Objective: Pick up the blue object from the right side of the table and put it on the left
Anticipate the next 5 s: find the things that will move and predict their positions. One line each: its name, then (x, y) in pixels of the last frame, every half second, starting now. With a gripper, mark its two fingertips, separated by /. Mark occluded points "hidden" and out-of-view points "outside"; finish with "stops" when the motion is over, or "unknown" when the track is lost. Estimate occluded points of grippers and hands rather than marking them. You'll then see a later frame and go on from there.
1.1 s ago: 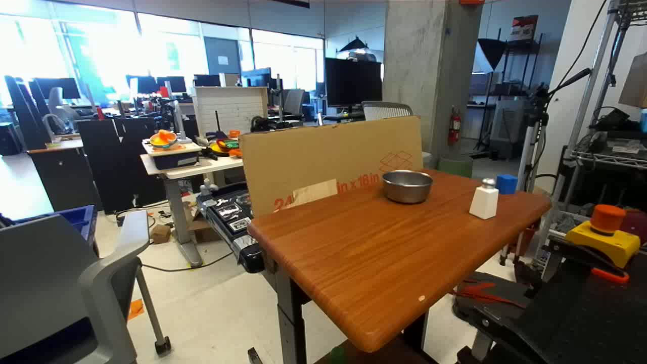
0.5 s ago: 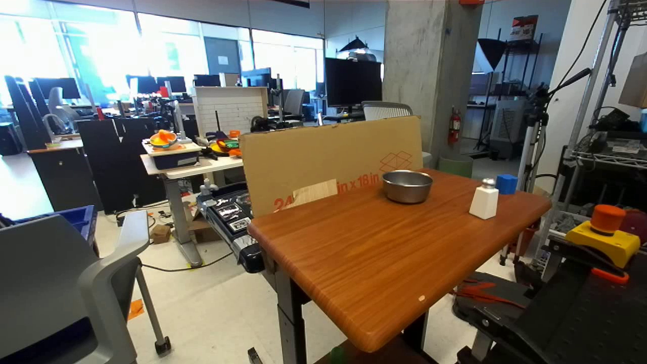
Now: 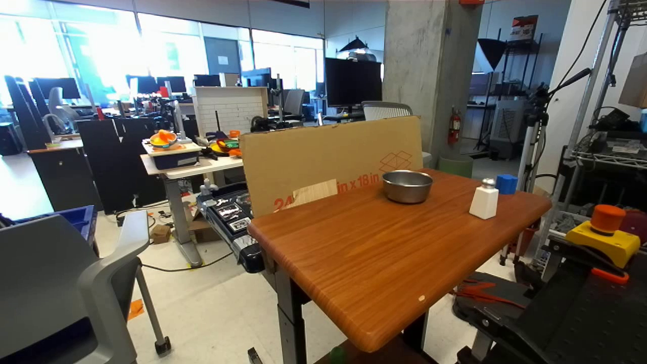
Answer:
blue block: (506, 184) (506, 184) (506, 184) (506, 184) (506, 184) (506, 184) (506, 183) (503, 177) (474, 153) (443, 152) (424, 202)
gripper: outside (629, 51)/(596, 55) (574, 98)/(539, 106) (541, 139)/(508, 149) (529, 162)/(499, 175) (521, 166)/(492, 179) (518, 178)/(499, 188) (509, 173)/(495, 179) (483, 150)/(468, 153) (452, 147)/(435, 149) (429, 201)/(411, 207)

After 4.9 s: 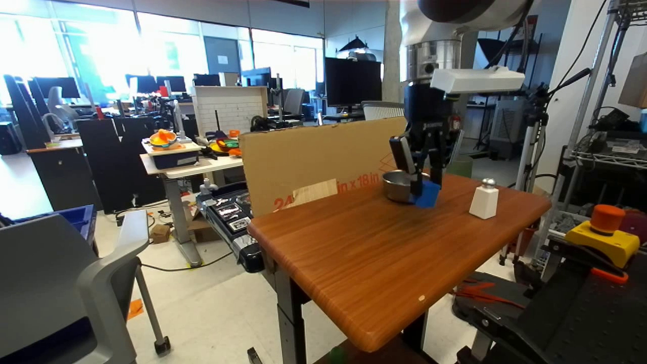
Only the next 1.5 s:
blue block: (426, 194) (419, 222) (419, 234) (419, 235)
gripper: (434, 188)/(417, 192) (423, 226)/(405, 235) (436, 229)/(409, 247) (478, 190)/(448, 212)

